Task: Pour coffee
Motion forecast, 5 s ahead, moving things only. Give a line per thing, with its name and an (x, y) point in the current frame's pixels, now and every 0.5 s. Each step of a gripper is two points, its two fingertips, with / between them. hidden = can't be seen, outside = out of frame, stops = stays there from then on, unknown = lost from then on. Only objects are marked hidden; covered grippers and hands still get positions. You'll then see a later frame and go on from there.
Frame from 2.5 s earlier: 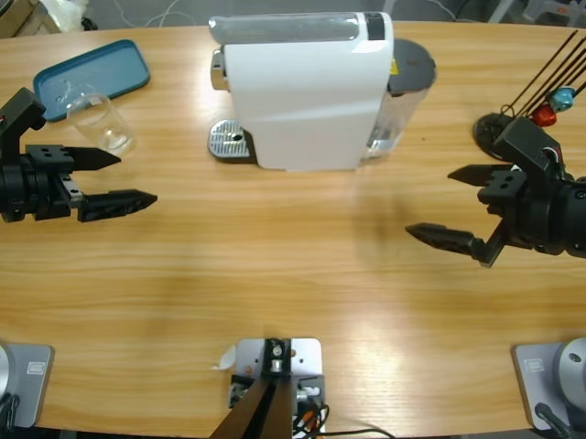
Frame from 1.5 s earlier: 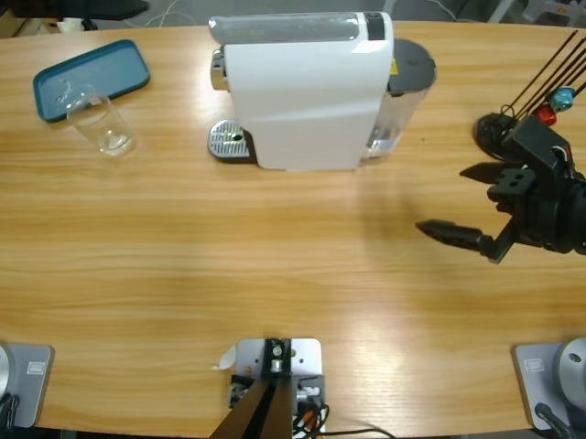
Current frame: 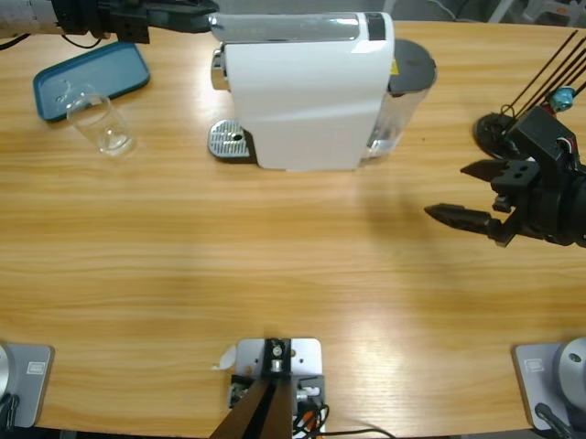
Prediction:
silver coffee machine lid: (284, 28) (284, 23) (290, 18) (313, 15) (337, 11) (347, 9) stops
robot's left gripper: (196, 6)/(196, 6) (196, 3)/(196, 3) outside outside outside outside/(37, 26) outside/(7, 67) stops
robot's right gripper: (456, 202)/(474, 182) (456, 202)/(474, 183) (456, 202)/(474, 183) (454, 205)/(476, 180) (464, 194)/(511, 156) (534, 143)/outside (571, 108)/outside (561, 104)/outside (557, 105)/outside (568, 104)/(582, 107) (569, 106)/(569, 106)

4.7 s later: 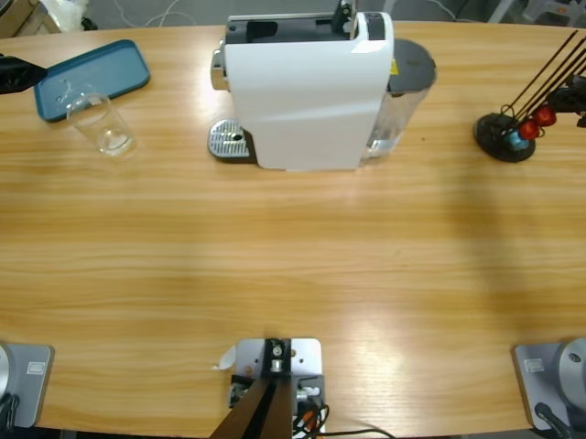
blue coffee capsule: (560, 99) (560, 99) (570, 94) hidden hidden hidden (241, 51) (240, 36) (239, 21) (244, 10) (253, 10)
robot's left gripper: outside/(9, 69) outside/(10, 71) outside/(11, 70) outside/(12, 69) outside/(14, 69) outside/(17, 71) outside/(19, 76) stops
robot's right gripper: (565, 104)/(579, 107) (570, 106)/(570, 106) (583, 101)/(583, 101) outside (581, 38)/(581, 38) (448, 56)/(448, 56) (274, 21)/(274, 21) outside (263, 11)/(263, 11) (265, 5)/(265, 5) (271, 6)/(271, 6)

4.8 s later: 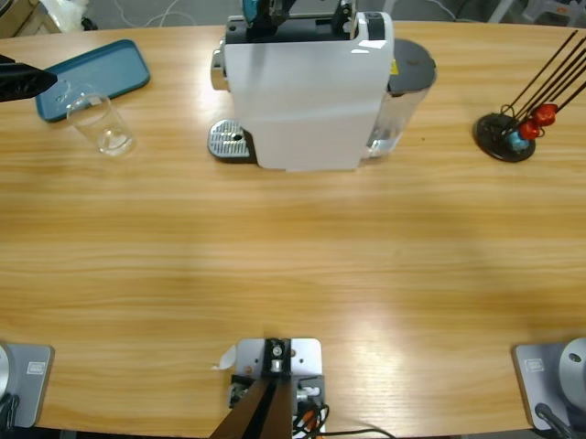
blue coffee capsule: (253, 8) (253, 13) (255, 27) hidden hidden hidden hidden hidden hidden hidden hidden
robot's left gripper: outside/(20, 76) outside/(20, 74) outside/(20, 73) outside/(20, 73) outside/(24, 76) outside/(24, 77) outside/(24, 76) outside/(26, 77) outside/(26, 77) outside/(29, 79) outside/(33, 81)
robot's right gripper: (272, 1)/(272, 1) (271, 10)/(271, 10) (271, 23)/outside (268, 6)/outside outside outside outside outside outside outside outside

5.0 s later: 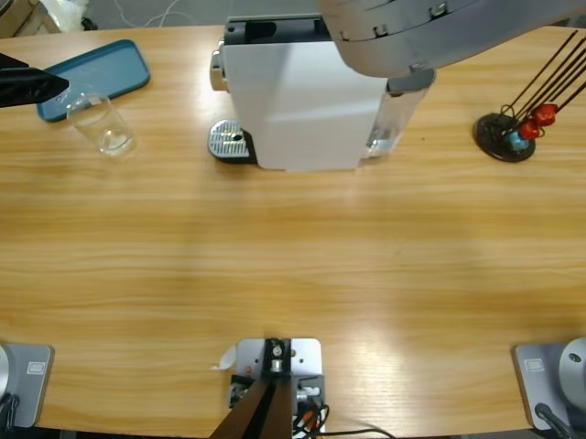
robot's left gripper: outside/(33, 81) outside/(39, 84) outside/(49, 89) outside/(51, 90) outside/(52, 92) outside/(53, 98) (0, 71)/(52, 99) outside/(47, 96) outside/(31, 88) (13, 89)/(68, 97) (41, 96)/(94, 103)
robot's right gripper: outside outside (258, 3)/(258, 3) (257, 13)/(257, 13) (254, 20)/(254, 20) (249, 39)/(249, 39) (257, 26)/(260, 24) (437, 53)/outside (509, 230)/(558, 165) (490, 229)/(537, 169) (488, 224)/(534, 165)

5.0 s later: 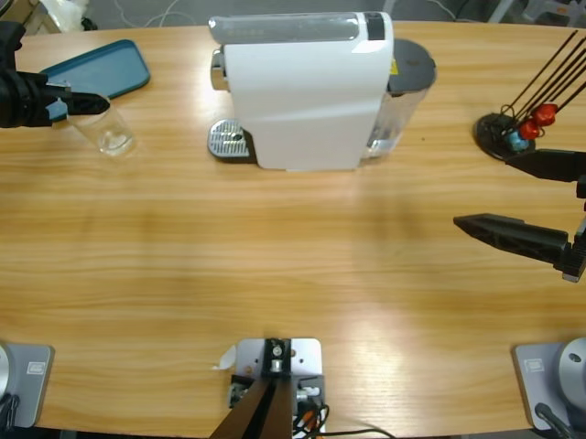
clear glass cup: (101, 123) (101, 123) (102, 123) (121, 120) (152, 114) (182, 110) (206, 117) (218, 123) stops
robot's left gripper: (41, 96)/(94, 103) (53, 102)/(103, 108) (74, 111)/(116, 117) (101, 117)/(101, 117) (152, 103)/(152, 103) (180, 96)/(180, 96) (207, 108)/(207, 108) (205, 99)/(234, 127) (202, 97)/(235, 129) (187, 99)/(219, 136) (101, 118)/(138, 152)
robot's right gripper: (488, 224)/(534, 165) (487, 223)/(533, 166) (488, 221)/(534, 165) (488, 220)/(534, 165) (488, 219)/(533, 163) (488, 218)/(533, 162) (488, 222)/(533, 167) (494, 222)/(537, 166) (493, 221)/(536, 164) (489, 223)/(531, 164) (514, 207)/(550, 154)

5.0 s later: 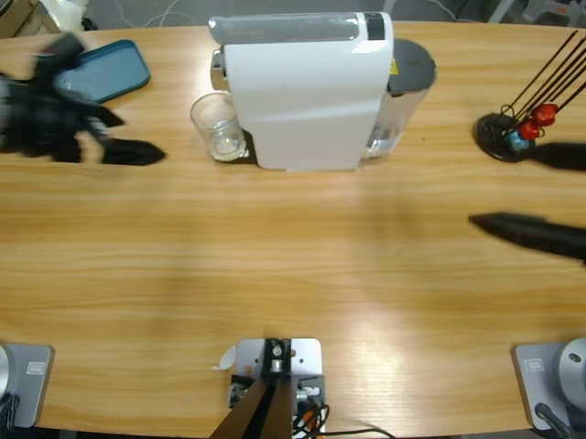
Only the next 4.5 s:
robot's left gripper: (101, 118)/(138, 152) (51, 123)/(92, 156) (67, 125)/(107, 157) (76, 130)/(115, 162) (79, 132)/(117, 164) (83, 135)/(121, 167) (86, 137)/(124, 169) (87, 136)/(128, 171) (88, 120)/(126, 158) (92, 115)/(131, 156)
robot's right gripper: (514, 207)/(550, 154) outside outside outside outside (383, 3)/(383, 3) outside (450, 35)/outside (473, 169)/(526, 111) (477, 189)/(528, 132)

